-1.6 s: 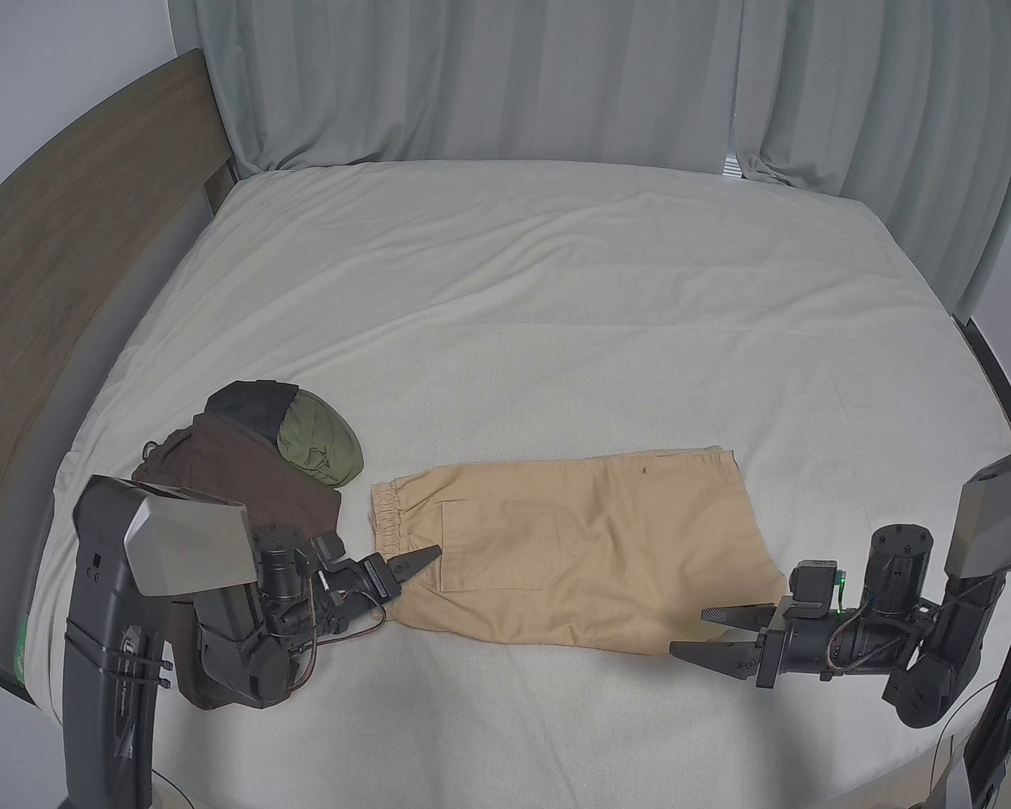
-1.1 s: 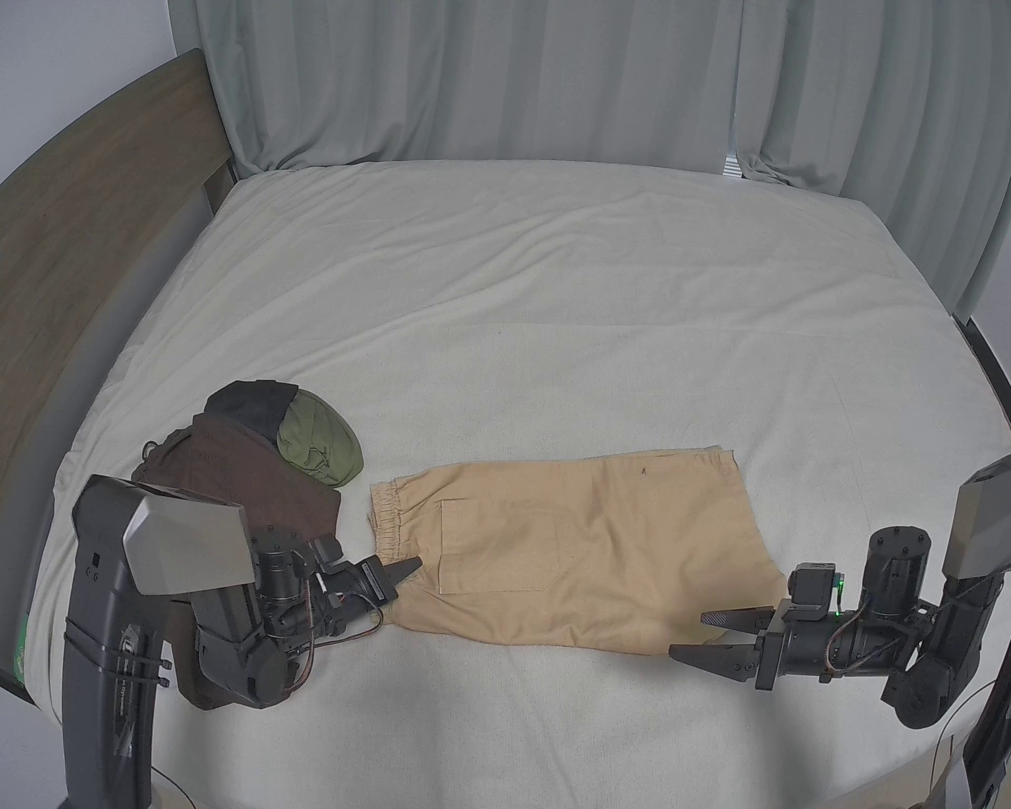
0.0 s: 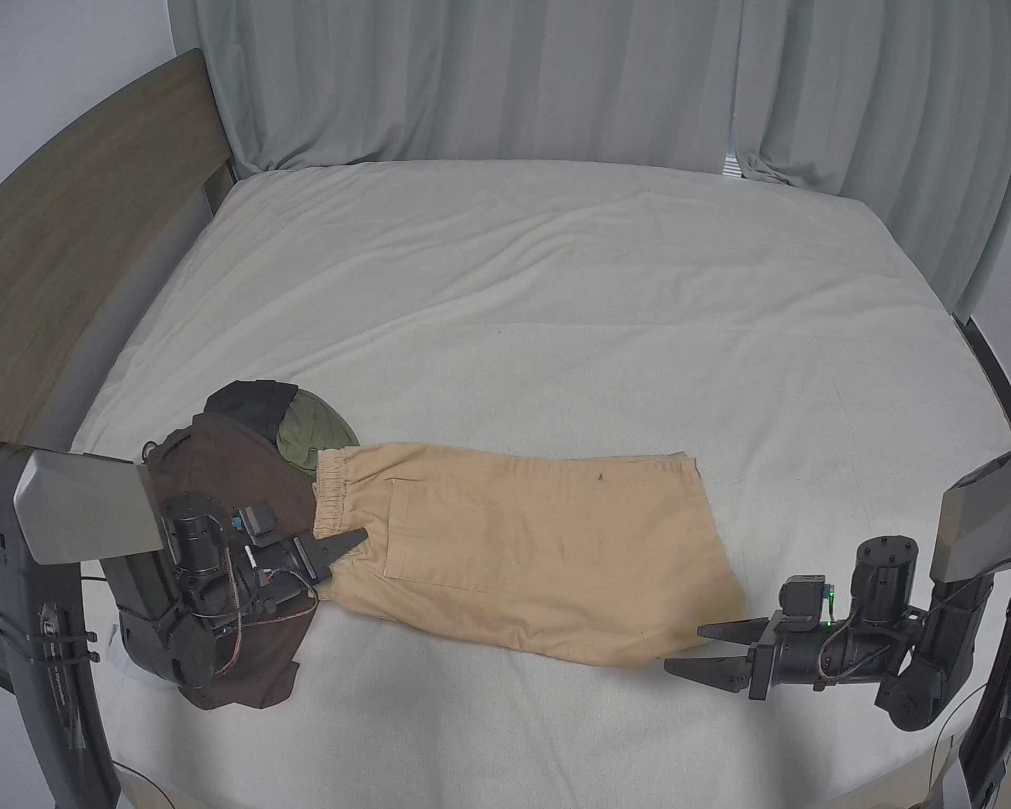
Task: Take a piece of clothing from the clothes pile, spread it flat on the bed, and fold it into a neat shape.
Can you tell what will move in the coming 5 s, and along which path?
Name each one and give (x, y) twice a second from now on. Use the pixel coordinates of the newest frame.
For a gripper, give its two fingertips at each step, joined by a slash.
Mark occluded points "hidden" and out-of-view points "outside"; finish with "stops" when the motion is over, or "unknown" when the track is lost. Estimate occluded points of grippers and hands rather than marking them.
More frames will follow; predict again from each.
tan shorts: (536, 551) (511, 555) (485, 558) (495, 561) (529, 562) (545, 563) (554, 565) (562, 567) (568, 569) stops
robot's left gripper: (360, 534)/(365, 532) (318, 530)/(323, 528) (293, 527)/(297, 525) (347, 516)/(352, 515) (432, 517)/(437, 517) (484, 520)/(489, 520) (547, 508)/(553, 507) (580, 524)/(586, 523) (554, 528)/(598, 522) (497, 520)/(543, 516) (407, 506)/(453, 509)
robot's right gripper: (668, 659)/(702, 627) (667, 660)/(700, 627) (666, 660)/(699, 626) (667, 659)/(700, 625) (670, 651)/(703, 619) (676, 631)/(709, 602) (688, 606)/(721, 582) (698, 587)/(730, 567) (698, 587)/(730, 566) (694, 593)/(727, 572) (690, 599)/(723, 577)

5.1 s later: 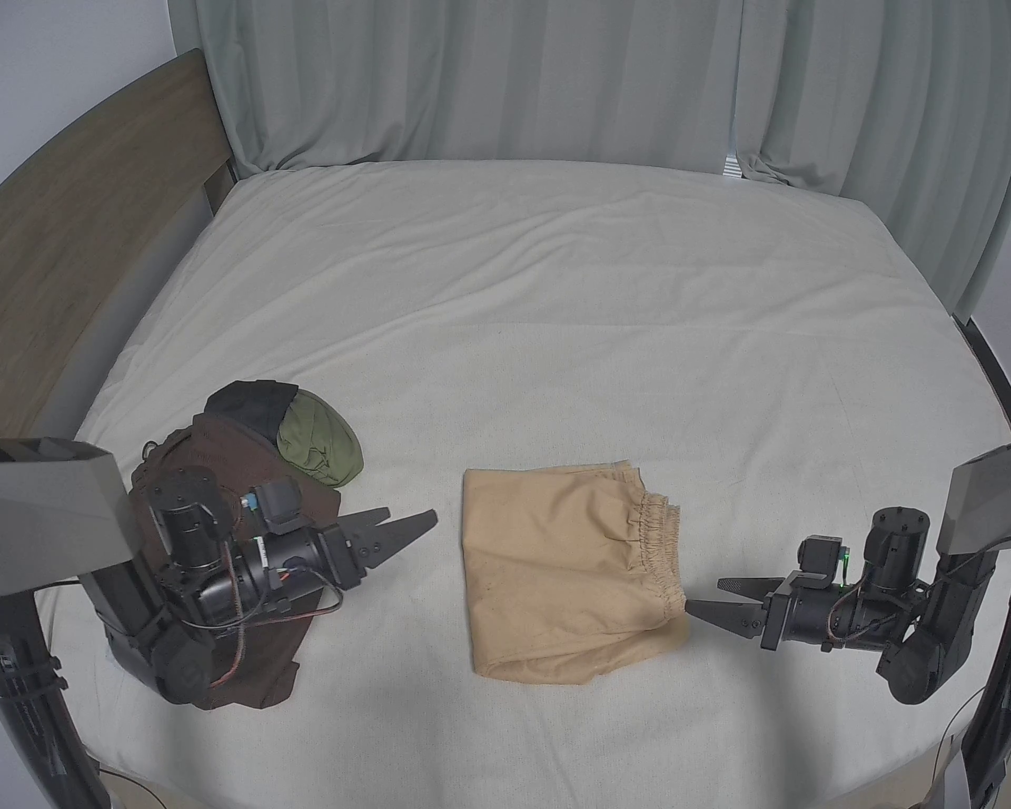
tan shorts: (572, 572) (572, 572) (572, 572) (572, 572) (572, 572) (570, 571) (568, 570) (566, 553) (562, 513) (558, 472) (553, 421)
robot's left gripper: (389, 509)/(434, 515) (298, 516)/(334, 543) (265, 537)/(302, 602) (260, 550)/(295, 618) (259, 552)/(295, 620) (257, 549)/(293, 619) (257, 550)/(293, 621) (258, 554)/(293, 625) (262, 560)/(297, 632) stops
robot's right gripper: (689, 600)/(722, 579) (682, 604)/(716, 582) (667, 606)/(704, 594) (651, 602)/(693, 602) (622, 598)/(663, 610) (619, 609)/(648, 617) (626, 613)/(632, 615) (620, 564)/(625, 565) (610, 504)/(615, 505) (605, 426)/(609, 427) (598, 359)/(602, 362)

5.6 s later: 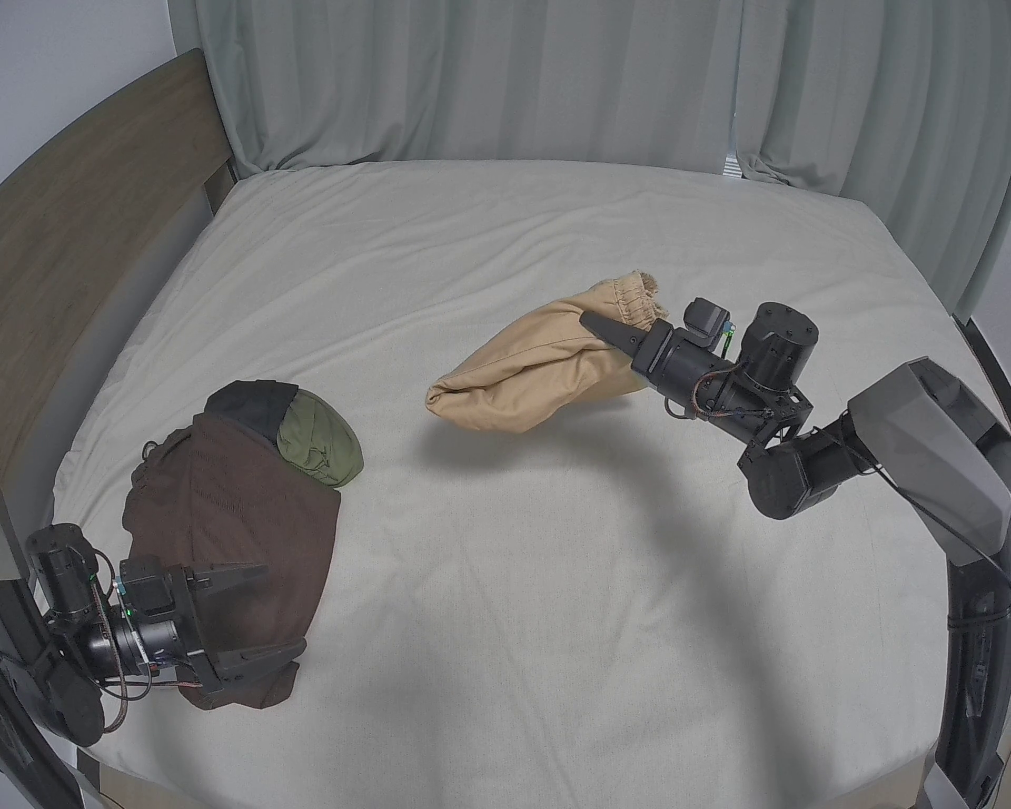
tan shorts: (547, 359) (551, 376) (555, 393) (559, 429) (562, 458) (564, 465) stops
robot's left gripper: (265, 566)/(300, 640) (267, 570)/(301, 643) (268, 573)/(302, 646) (270, 573)/(304, 648) (273, 572)/(307, 649) (273, 571)/(307, 649) (274, 571)/(307, 649) (277, 575)/(310, 652) (307, 587)/(331, 680) (333, 610)/(348, 741) (242, 621)/(276, 772)
robot's right gripper: (586, 314)/(590, 318) (588, 306)/(592, 309) (590, 335)/(594, 339) (600, 440)/(604, 442) (595, 484)/(618, 494) (569, 537)/(604, 541) (573, 446)/(603, 456) (586, 471)/(616, 481) (630, 454)/(669, 449) (816, 451)/(859, 423) (944, 538)/(975, 482)

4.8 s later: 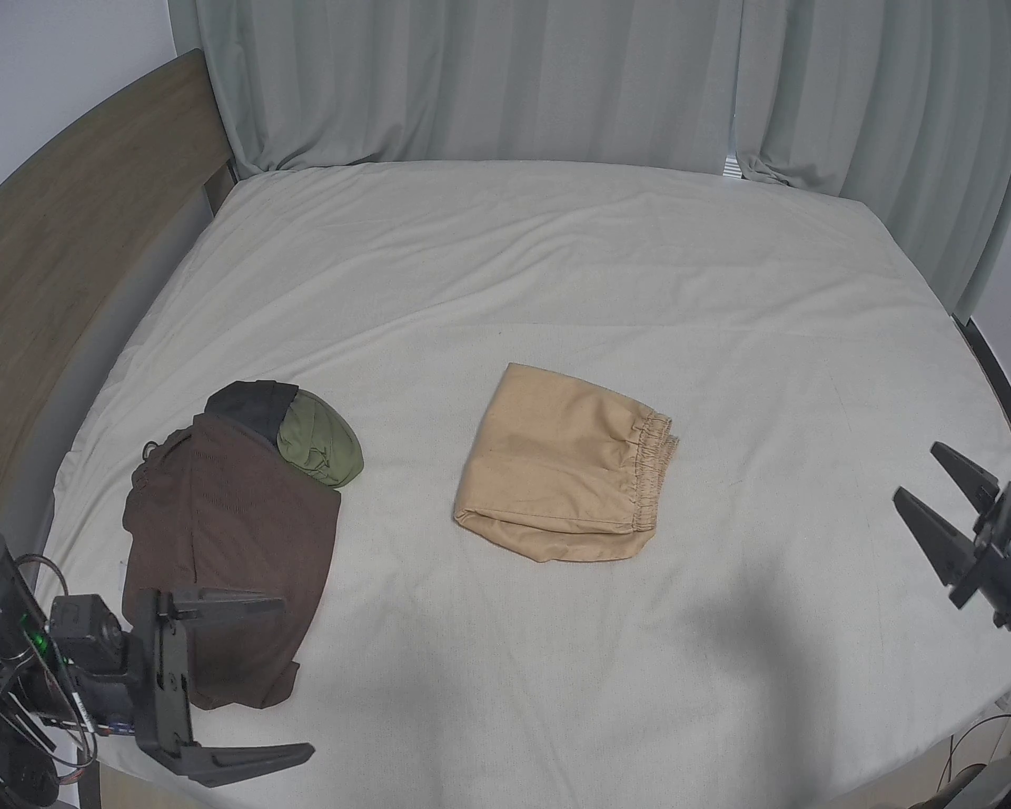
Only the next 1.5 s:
robot's left gripper: (281, 600)/(307, 743) (195, 683)/outside (97, 690)/(180, 777) (36, 668)/(111, 712)
robot's right gripper: (902, 483)/(937, 441) (949, 629)/(990, 569) (964, 659)/outside (966, 662)/outside

